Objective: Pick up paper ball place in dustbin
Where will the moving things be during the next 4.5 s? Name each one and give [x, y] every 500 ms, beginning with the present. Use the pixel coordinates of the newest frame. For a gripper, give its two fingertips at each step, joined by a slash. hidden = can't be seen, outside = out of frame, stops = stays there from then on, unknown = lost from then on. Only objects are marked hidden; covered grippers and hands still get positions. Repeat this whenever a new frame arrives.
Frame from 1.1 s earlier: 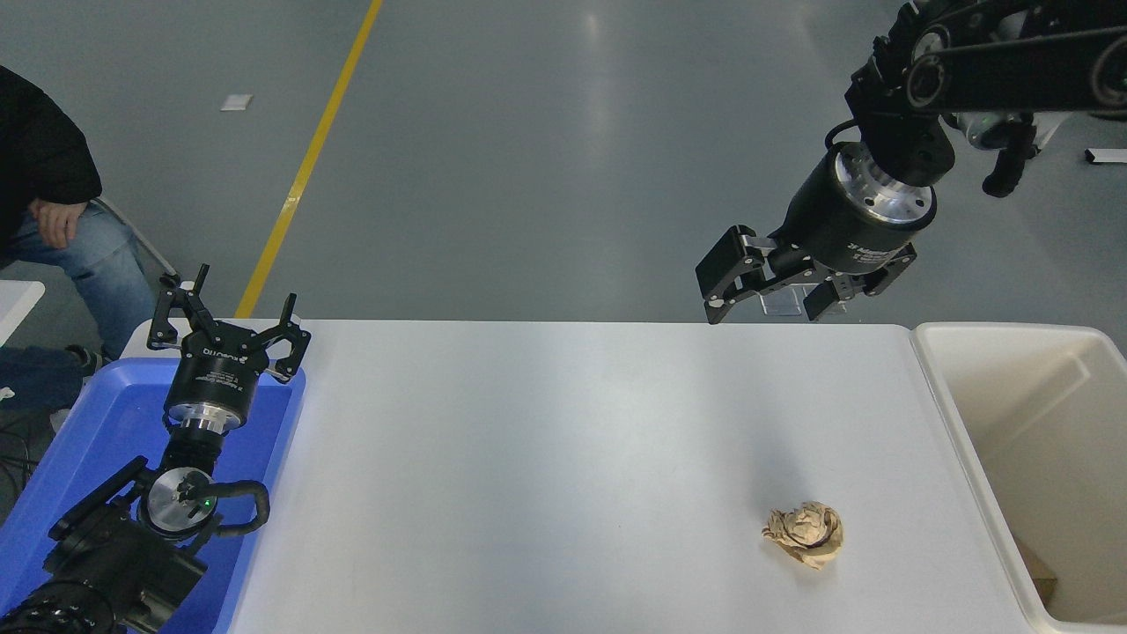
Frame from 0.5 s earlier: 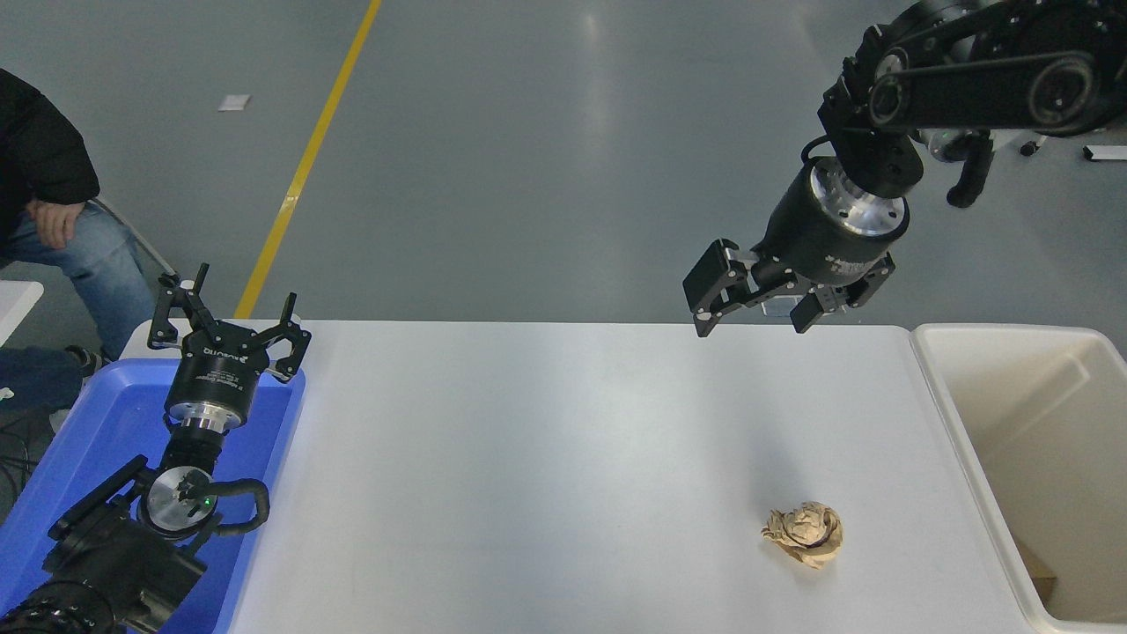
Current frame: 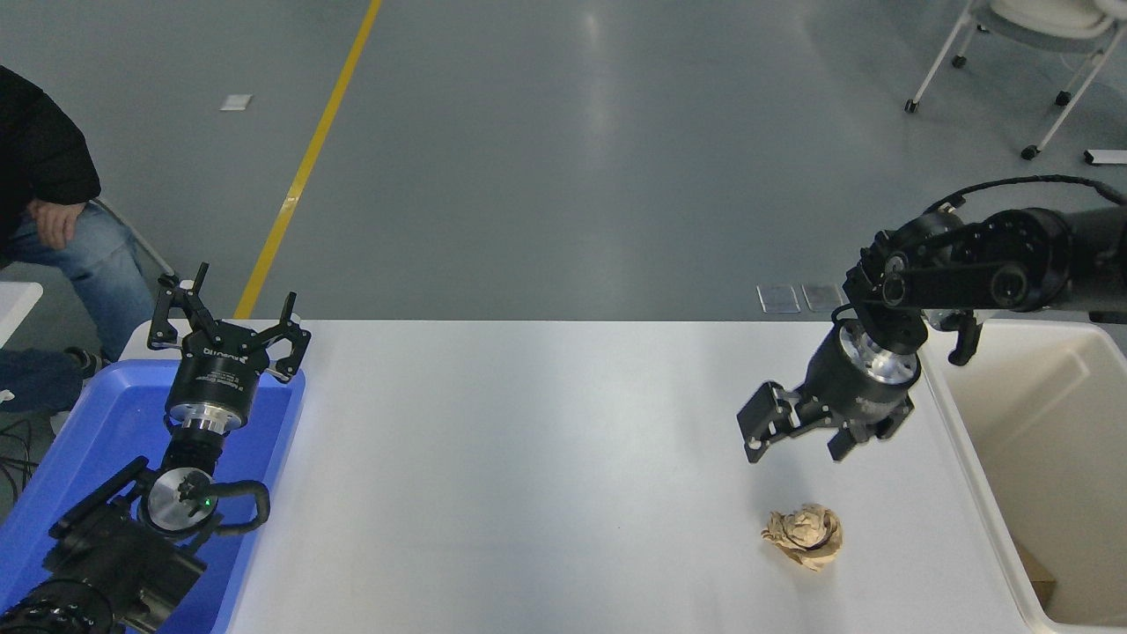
crumpled brown paper ball: [805, 534] [811, 534] [833, 522] [893, 443] [974, 331] hidden hidden hidden [1084, 508] hidden
robot's right gripper: [759, 458]/[835, 458] [764, 521]/[832, 524] [812, 515]/[812, 515] [872, 445]/[872, 445] [973, 284]/[973, 284] [1024, 253]/[1024, 253] outside outside [1076, 455]/outside [1044, 395]/outside

